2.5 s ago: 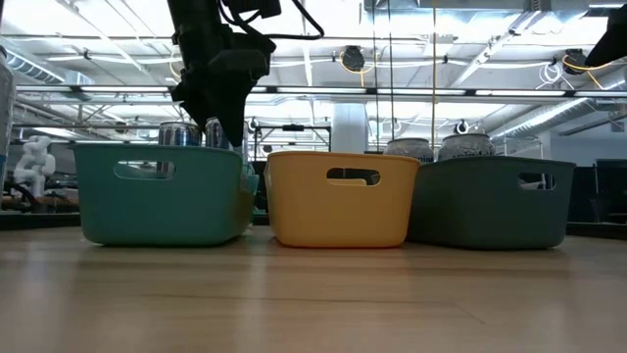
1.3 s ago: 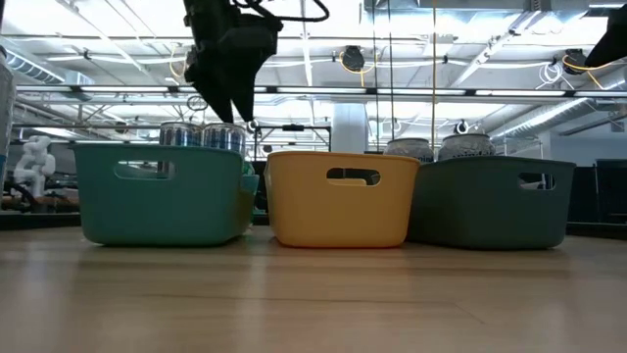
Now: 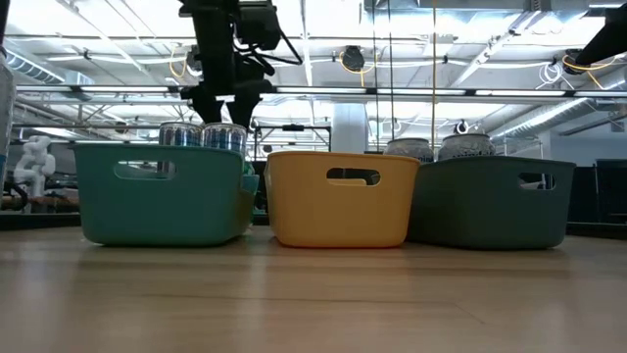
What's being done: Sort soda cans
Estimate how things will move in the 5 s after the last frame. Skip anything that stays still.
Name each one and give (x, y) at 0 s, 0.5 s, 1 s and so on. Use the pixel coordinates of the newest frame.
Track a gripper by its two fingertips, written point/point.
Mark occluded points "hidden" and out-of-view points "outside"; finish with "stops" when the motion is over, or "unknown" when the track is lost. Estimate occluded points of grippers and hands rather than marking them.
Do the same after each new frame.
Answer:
robot's left gripper: (221, 138)/(244, 139) (225, 137)/(246, 139) (231, 132)/(256, 134) (226, 159)/(253, 157) (233, 163)/(259, 161) (230, 162)/(256, 160) (229, 156)/(255, 154) (226, 159)/(251, 158) (238, 148)/(259, 148) (244, 146)/(266, 145) (245, 145)/(267, 144)
robot's right gripper: outside/(581, 61) outside/(581, 61) outside/(583, 61) outside/(583, 60) outside/(584, 57) outside/(584, 54) outside/(584, 54) outside/(584, 55) outside/(584, 54) stops

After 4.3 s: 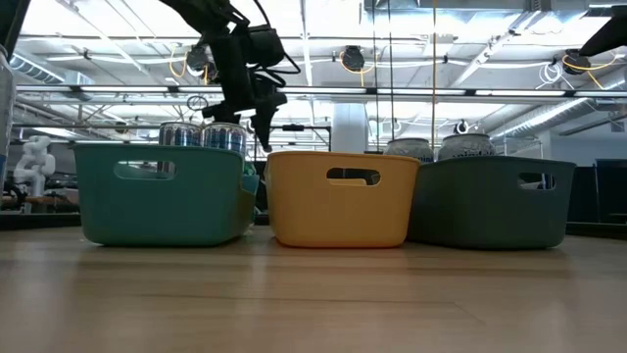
robot's left gripper: (244, 146)/(266, 145) (244, 146)/(267, 144) (248, 147)/(272, 143) (235, 159)/(259, 159) (228, 165)/(252, 166) (239, 146)/(263, 144) (248, 142)/(272, 136) (253, 140)/(277, 134) (255, 141)/(283, 131) stops

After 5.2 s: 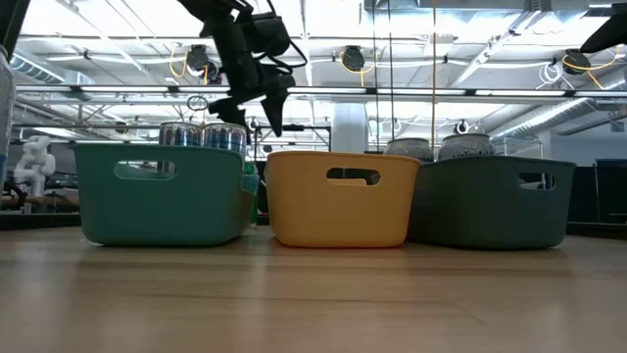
green Sprite can: (241, 195) (241, 195) (241, 195) (242, 192) (244, 186) (246, 180) (276, 117) (299, 98) (312, 136) (310, 167) (307, 179)
robot's left gripper: (250, 141)/(279, 133) (230, 142)/(259, 140) (226, 146)/(255, 147) (232, 155)/(262, 153) (226, 182)/(255, 184) (229, 176)/(253, 177) (260, 103)/(282, 89) (284, 78)/(310, 54) (294, 126)/(324, 114) (291, 158)/(323, 153) (288, 167)/(320, 165)

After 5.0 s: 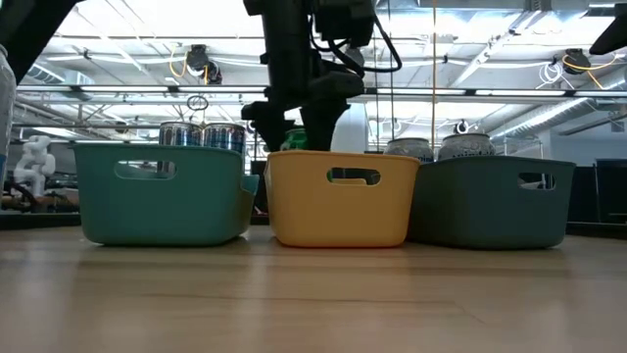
robot's left gripper: (288, 167)/(320, 165) (287, 167)/(320, 166) (283, 164)/(321, 159) (278, 102)/(317, 80) (266, 32)/outside (248, 32)/outside (144, 61)/(118, 10) (125, 64)/(87, 12) (120, 71)/(82, 22) stops
robot's right gripper: outside/(596, 51) outside/(603, 51) outside/(602, 51) outside/(607, 51) outside/(600, 53) outside/(537, 45) outside/(412, 26) outside/(511, 19) outside outside outside

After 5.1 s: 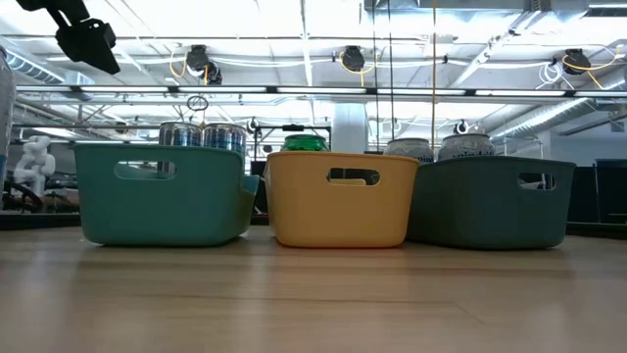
blue and silver Red Bull can: hidden hidden hidden (537, 14) (355, 1) (318, 12) (359, 55) (399, 98) (432, 136) (430, 151) (430, 151)
robot's right gripper: outside outside outside outside outside outside (408, 34)/(462, 56) (418, 77)/(473, 87) (407, 85)/(464, 94) (405, 1)/(463, 27) outside

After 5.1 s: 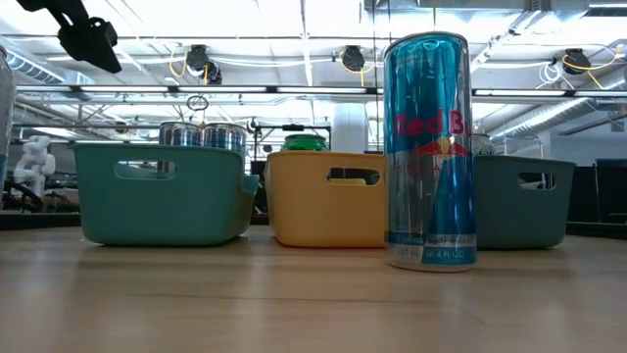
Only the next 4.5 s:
robot's left gripper: (120, 71)/(85, 21) (120, 71)/(87, 21) (121, 71)/(87, 22) (125, 72)/(95, 25) stops

